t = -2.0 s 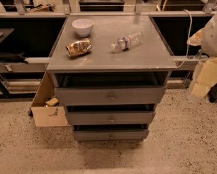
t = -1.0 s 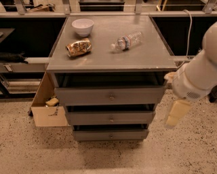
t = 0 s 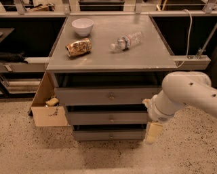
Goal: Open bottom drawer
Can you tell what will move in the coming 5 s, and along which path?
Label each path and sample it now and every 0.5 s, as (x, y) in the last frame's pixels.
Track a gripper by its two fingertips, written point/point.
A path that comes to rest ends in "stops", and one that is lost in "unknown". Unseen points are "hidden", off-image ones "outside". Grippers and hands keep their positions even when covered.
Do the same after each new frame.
robot gripper: (143, 101)/(147, 144) (134, 118)/(142, 157) (129, 128)/(139, 166) (128, 131)/(137, 166) (126, 134)/(134, 166) (124, 135)/(132, 164) (123, 131)/(129, 159) (123, 130)/(127, 157) (122, 129)/(125, 155) (122, 128)/(124, 154) (122, 127)/(123, 153)

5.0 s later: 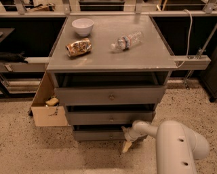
gray drawer with round knob: (111, 133) (111, 134) (111, 136) (111, 138) (111, 140) (111, 140) (111, 140) (111, 140) (111, 140) (111, 140) (111, 143)
robot gripper: (122, 127)/(123, 153) (120, 128)/(121, 147) (119, 132)/(119, 140) (119, 136)/(119, 144) (118, 140)/(119, 147) (118, 137)/(120, 149) (118, 130)/(121, 154) (117, 131)/(122, 158) (117, 135)/(122, 161) (116, 140)/(119, 161) (115, 145)/(117, 156)

